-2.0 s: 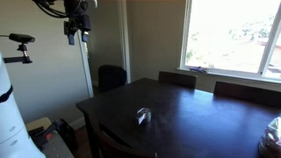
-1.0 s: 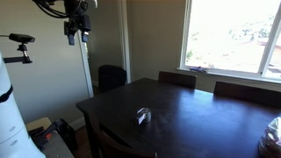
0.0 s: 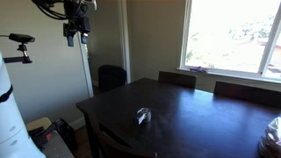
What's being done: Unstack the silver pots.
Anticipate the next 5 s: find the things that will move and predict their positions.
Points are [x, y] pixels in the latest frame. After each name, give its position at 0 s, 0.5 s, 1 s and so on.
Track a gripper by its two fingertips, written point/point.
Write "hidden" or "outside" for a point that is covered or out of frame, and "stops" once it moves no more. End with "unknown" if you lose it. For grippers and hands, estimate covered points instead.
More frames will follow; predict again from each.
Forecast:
gripper: [85, 43]/[73, 46] [85, 43]/[73, 46] [85, 44]/[73, 46] [85, 50]/[72, 52] [85, 56]/[73, 57] [86, 55]/[73, 57] [86, 55]/[73, 57] [86, 55]/[73, 57] [86, 55]/[73, 57] [86, 55]/[73, 57] [90, 55]/[77, 56]

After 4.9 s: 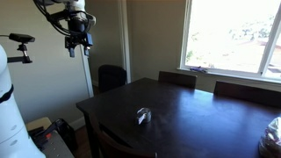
gripper: [87, 55]/[74, 57] [104, 55]/[90, 58] [119, 66]/[106, 68] [120, 68]/[106, 70] [131, 72]/[117, 72] [143, 77]/[128, 77] [145, 85]/[131, 85] [146, 89]/[133, 89] [148, 93]/[135, 92] [152, 106]/[138, 103] [149, 114]/[136, 110]

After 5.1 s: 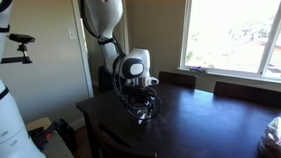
small silver pot: [143, 115] [143, 115] [143, 115] [145, 114] [146, 113] [146, 108] [146, 103] [145, 98] [145, 95] [150, 96] [158, 102]
gripper: [149, 114]/[135, 111] [147, 117]/[134, 113] [144, 119]/[137, 117] [144, 118]/[140, 117] [146, 117]/[142, 116] [145, 112]/[140, 111] [144, 105]/[140, 105] [144, 101]/[140, 101] [145, 98]/[141, 98] [150, 100]/[146, 100] [158, 107]/[154, 106]

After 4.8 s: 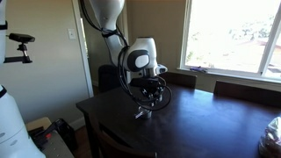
small silver pot: [156, 98] [161, 107] [161, 116] stops
gripper: [155, 103]/[151, 103] [160, 112]/[156, 111] [160, 121]/[156, 119] [162, 123]/[156, 121] [166, 118]/[154, 114] [157, 111]/[144, 108] [146, 114]/[133, 110] [142, 114]/[129, 110] [141, 113]/[130, 110] [143, 113]/[132, 110] [141, 115]/[133, 112]

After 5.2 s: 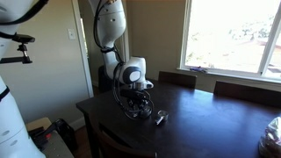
gripper: [140, 115]/[135, 113] [142, 115]/[138, 114] [146, 112]/[142, 111] [145, 112]/[141, 112] [144, 115]/[139, 114] [148, 112]/[137, 111] [148, 105]/[137, 105] [147, 104]/[137, 104] [146, 108]/[138, 108] [142, 109]/[141, 109] [143, 109]/[142, 109]

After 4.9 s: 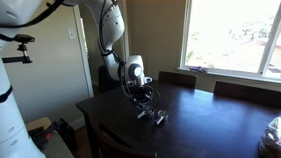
gripper: [142, 109]/[142, 109] [146, 106]/[146, 106] [148, 104]/[147, 104] [144, 102]/[143, 102] [142, 103]/[141, 104] [145, 106]/[137, 107] [147, 102]/[136, 102] [147, 101]/[141, 101] [150, 102]/[141, 102] [149, 104]/[144, 104] [149, 106]/[144, 106]

